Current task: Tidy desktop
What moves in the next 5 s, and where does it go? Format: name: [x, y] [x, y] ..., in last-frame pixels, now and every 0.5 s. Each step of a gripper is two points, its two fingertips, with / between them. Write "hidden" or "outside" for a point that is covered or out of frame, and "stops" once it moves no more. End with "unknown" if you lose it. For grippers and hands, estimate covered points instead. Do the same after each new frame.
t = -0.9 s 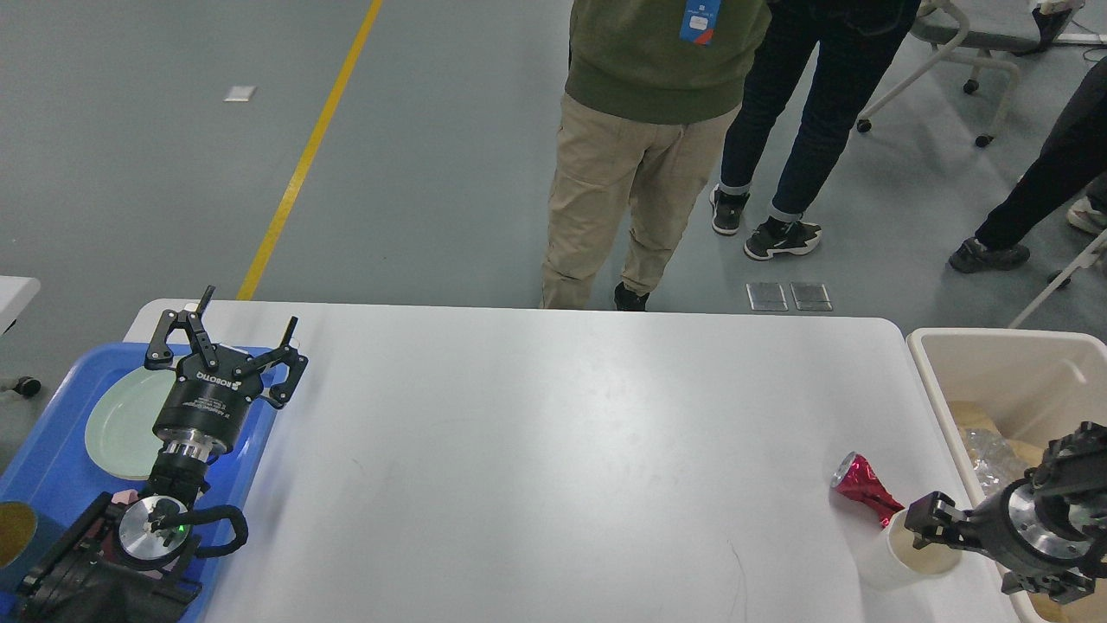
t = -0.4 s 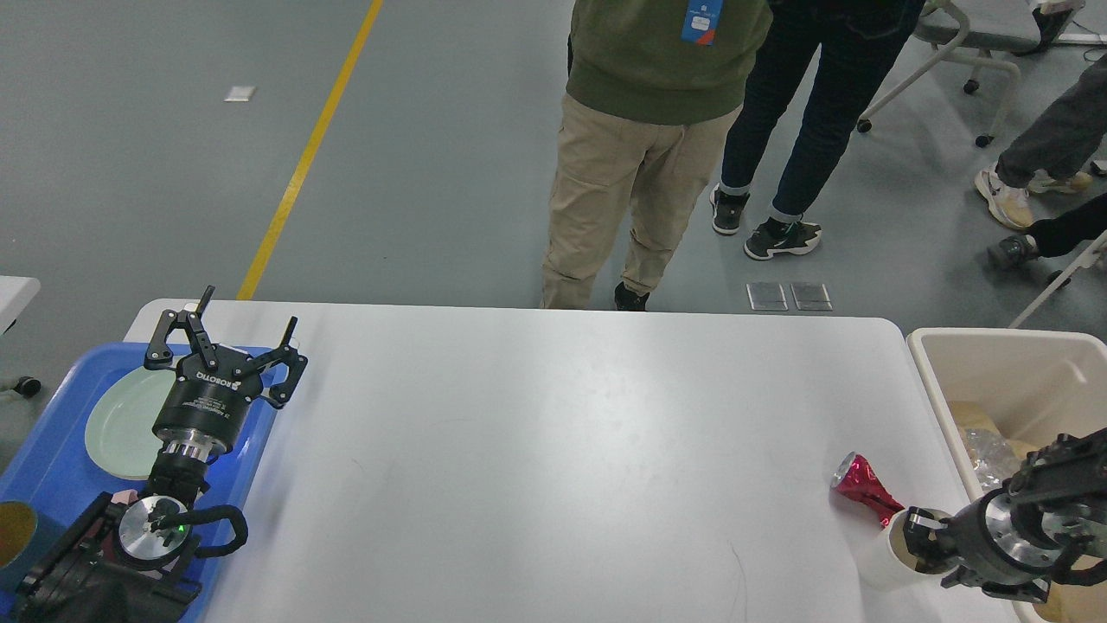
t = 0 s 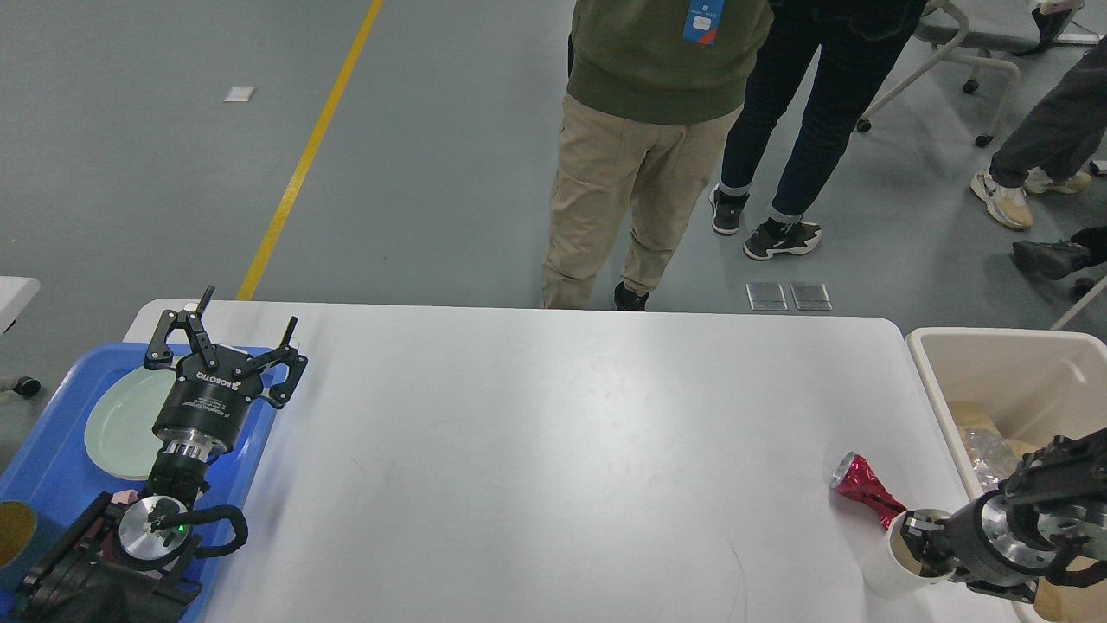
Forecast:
white paper cup: [903, 556] [937, 520] [984, 476] [1102, 468] [1100, 491] [1071, 523] [1055, 553] hidden hidden hidden hidden
robot's right gripper: [921, 575]/[921, 575] [937, 554]/[937, 554] [1002, 502]/[1002, 502] outside outside [1084, 540]/[1084, 540] [1068, 543]/outside [1066, 526]/outside [1082, 480]/outside [932, 412]/[1022, 448] [833, 408]/[936, 408]

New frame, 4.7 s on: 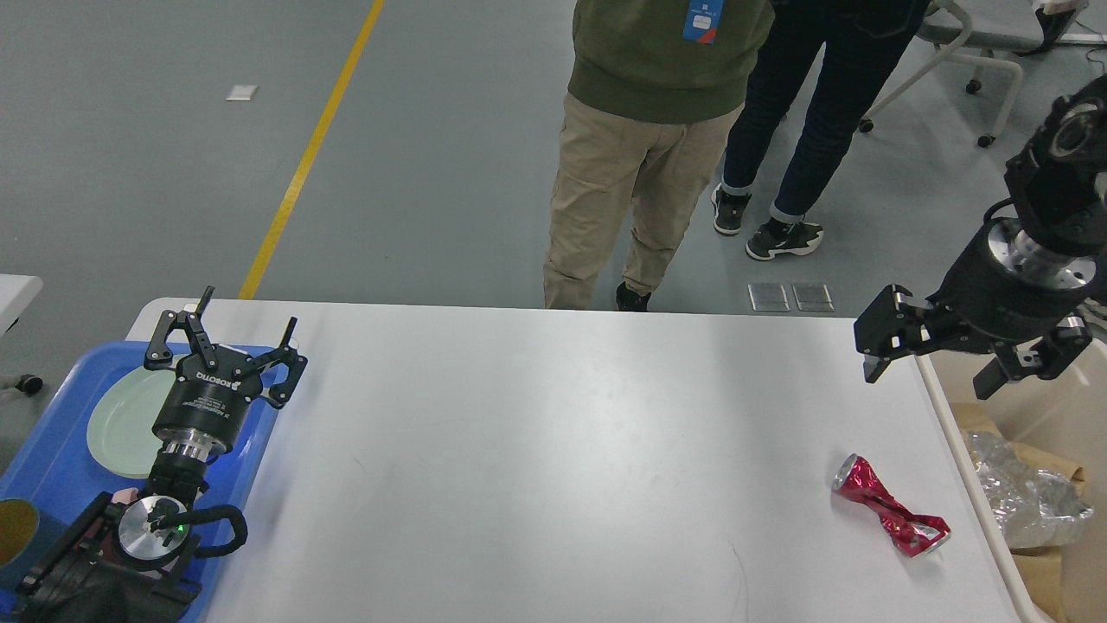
crushed red can: [889, 505] [889, 505] [889, 505] [889, 505] [888, 503] [884, 505] [891, 485] [926, 422] [990, 452] [1046, 500] [1072, 557]
robot's right gripper: [871, 381]/[971, 397] [835, 405]/[938, 406] [848, 422]/[938, 437] [855, 502]/[917, 488] [865, 505]/[921, 478] [874, 512]/[874, 512] [874, 513]/[874, 513] [899, 449]/[899, 449] [1046, 441]/[1046, 441] [1095, 499]/[1095, 499] [1086, 540]/[1103, 551]

